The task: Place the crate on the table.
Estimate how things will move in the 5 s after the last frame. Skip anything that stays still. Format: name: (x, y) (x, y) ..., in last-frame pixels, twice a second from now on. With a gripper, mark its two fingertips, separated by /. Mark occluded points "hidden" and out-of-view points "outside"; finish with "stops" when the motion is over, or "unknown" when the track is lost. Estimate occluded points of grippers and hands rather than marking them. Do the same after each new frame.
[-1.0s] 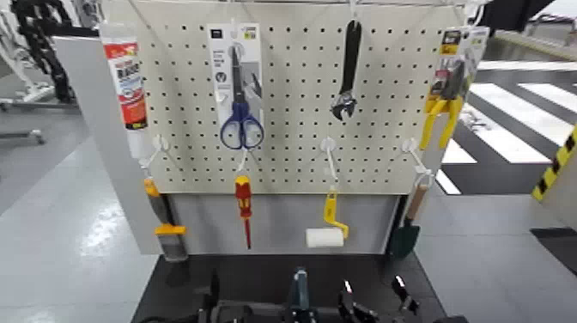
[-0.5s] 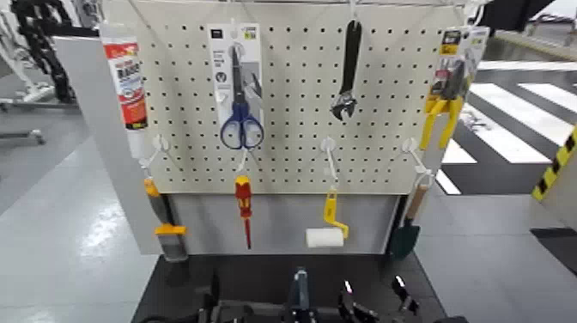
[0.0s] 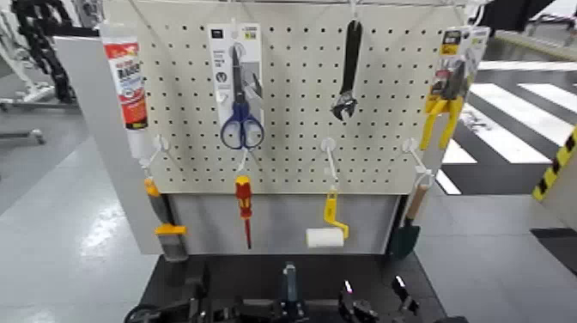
dark blue crate with handle: (290, 309) (286, 304) (283, 299) (281, 296) (279, 293) stops
left gripper: (302, 307)/(299, 318) (295, 292)/(292, 305) (292, 280)/(288, 294) (291, 273)/(288, 287) (289, 266)/(284, 286) (286, 258)/(279, 290) (274, 253)/(272, 293) (262, 256)/(258, 296) (239, 258)/(229, 294) (224, 254)/(204, 282) (211, 260)/(166, 266)

